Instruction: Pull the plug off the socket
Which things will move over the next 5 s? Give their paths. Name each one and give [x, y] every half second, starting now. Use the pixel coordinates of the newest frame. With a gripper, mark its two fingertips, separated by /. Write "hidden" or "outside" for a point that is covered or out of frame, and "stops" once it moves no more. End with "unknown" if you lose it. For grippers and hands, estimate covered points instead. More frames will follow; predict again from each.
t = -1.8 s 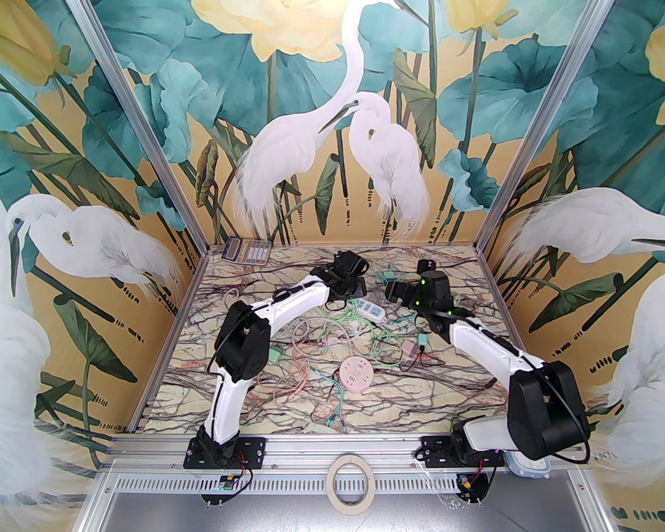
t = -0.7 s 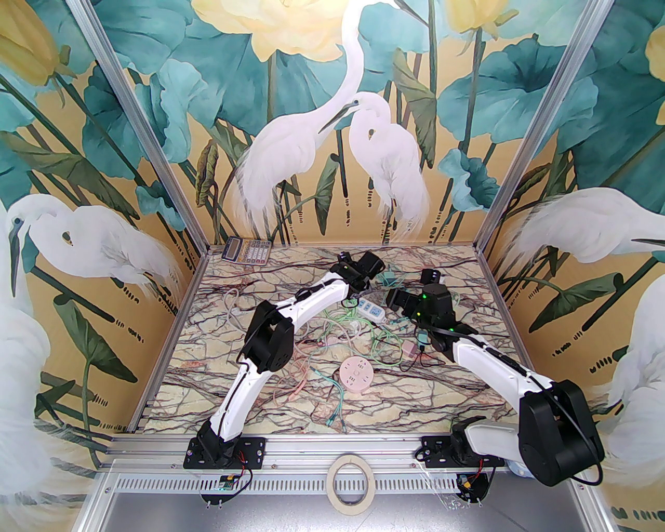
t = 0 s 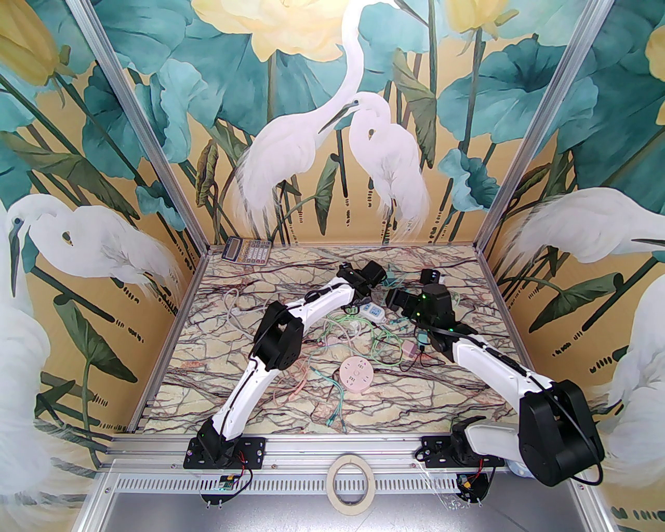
white and blue power strip: [366, 308] [363, 308] [360, 308] [359, 309] [359, 310] [357, 310] stops
right gripper: [387, 303]/[392, 291] [384, 306]/[388, 293] [380, 309]/[385, 295] [379, 310]/[383, 296] [376, 310]/[380, 296] [368, 313]/[371, 300] [361, 317]/[363, 306] [355, 314]/[358, 304] stops

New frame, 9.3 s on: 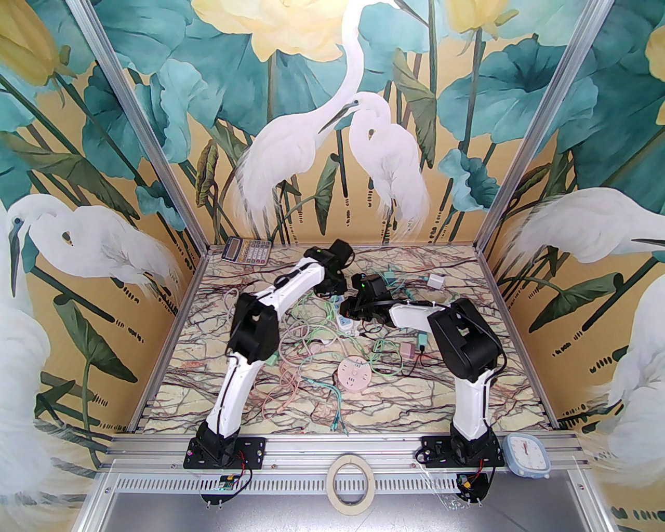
teal plug with green cable: [336, 298] [336, 299] [337, 298] [340, 298] [332, 299] [320, 295] [307, 292] [303, 291] stops
left gripper: [335, 291]/[336, 299] [335, 292]/[336, 300] [336, 292]/[337, 301] [339, 292]/[340, 301] [331, 291]/[332, 300] [320, 289]/[321, 297] [309, 287]/[309, 295] [303, 285]/[303, 295] [301, 283]/[302, 296] [299, 281]/[300, 297] [268, 302]/[280, 315]
right gripper: [340, 313]/[343, 303] [340, 313]/[343, 303] [339, 313]/[342, 303] [340, 313]/[343, 303] [339, 313]/[342, 303] [340, 312]/[343, 302] [341, 311]/[345, 302] [346, 312]/[349, 302] [354, 315]/[356, 302] [362, 318]/[362, 303] [384, 312]/[394, 301]

